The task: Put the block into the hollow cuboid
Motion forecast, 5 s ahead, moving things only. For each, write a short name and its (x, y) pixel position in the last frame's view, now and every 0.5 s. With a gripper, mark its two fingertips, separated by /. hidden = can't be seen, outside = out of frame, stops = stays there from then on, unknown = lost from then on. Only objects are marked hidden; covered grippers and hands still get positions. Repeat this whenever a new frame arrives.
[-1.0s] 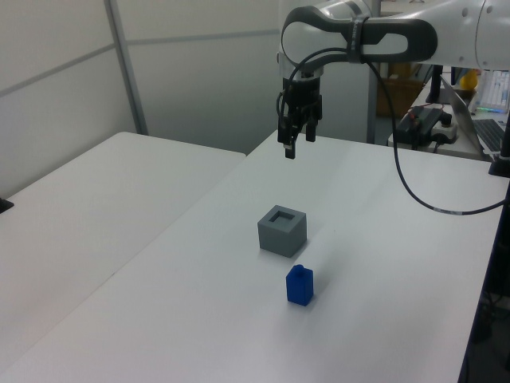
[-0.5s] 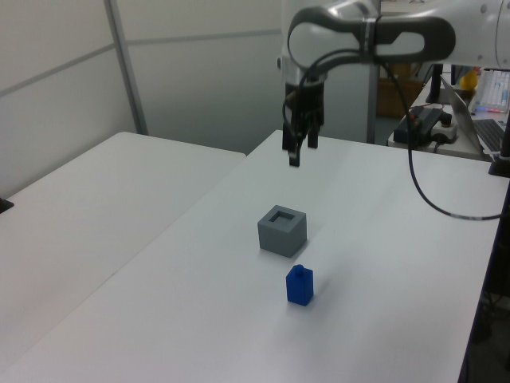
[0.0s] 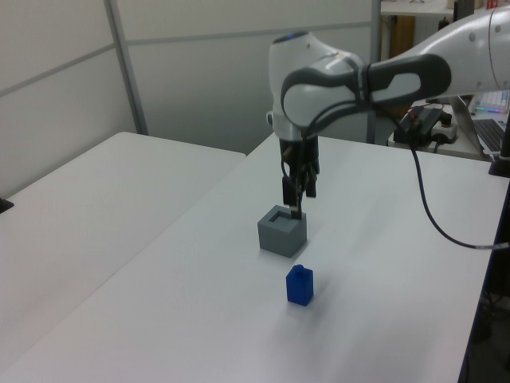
blue block: (300, 286) (300, 286) (300, 286) (300, 286) (287, 263) (272, 207) (284, 202) stops
gripper: (311, 198)/(297, 218) (314, 230)/(303, 253) (308, 254)/(301, 279) (309, 270)/(304, 293) (298, 258)/(294, 272) (284, 201)/(276, 212) (296, 197)/(287, 207) stops

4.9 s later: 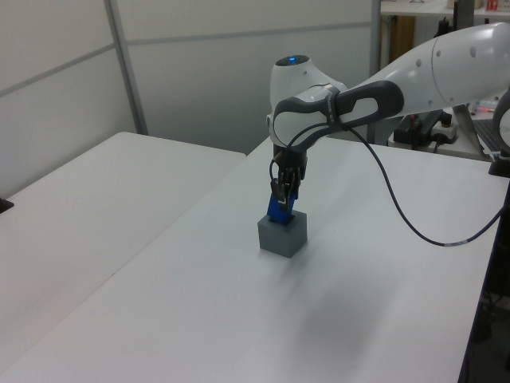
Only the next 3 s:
gripper: (294, 199)/(285, 210) (300, 204)/(291, 214) (303, 203)/(292, 216) (296, 172)/(280, 190) (304, 149)/(288, 166) stops

